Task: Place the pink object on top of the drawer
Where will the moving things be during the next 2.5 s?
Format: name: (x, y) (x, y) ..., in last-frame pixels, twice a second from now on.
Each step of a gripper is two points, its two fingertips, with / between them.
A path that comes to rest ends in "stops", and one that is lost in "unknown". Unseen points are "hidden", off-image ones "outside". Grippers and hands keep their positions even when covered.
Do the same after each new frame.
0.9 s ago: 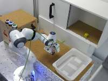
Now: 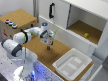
gripper: (50, 40)/(48, 39) (42, 29)/(40, 29) (34, 22)/(32, 22) (28, 19)/(26, 19) (25, 19)/(24, 20) (25, 18)/(22, 20)

